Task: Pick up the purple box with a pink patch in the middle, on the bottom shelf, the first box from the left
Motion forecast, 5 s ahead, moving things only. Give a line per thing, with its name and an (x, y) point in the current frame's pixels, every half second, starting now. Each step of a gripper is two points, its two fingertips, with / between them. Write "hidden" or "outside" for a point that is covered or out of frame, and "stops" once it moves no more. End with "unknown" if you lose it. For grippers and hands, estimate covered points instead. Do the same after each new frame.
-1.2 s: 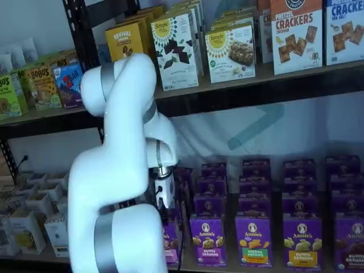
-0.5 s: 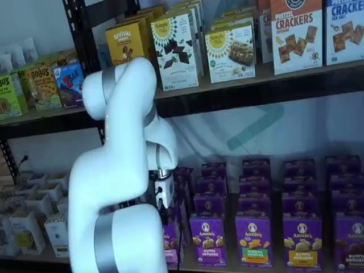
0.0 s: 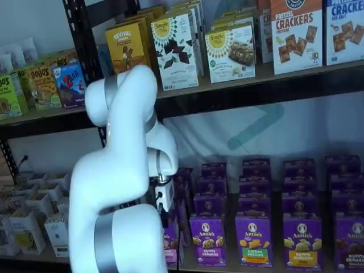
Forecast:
gripper: (165, 225)/(171, 208) (166, 229)/(171, 212) (166, 233)/(172, 216) (166, 235)/(172, 218) (167, 237)/(173, 220) (167, 239)/(173, 222) (169, 238)/(173, 225) (169, 238)/(173, 226) (168, 239)/(172, 227) (168, 238)/(172, 229) (169, 237)/(172, 230)

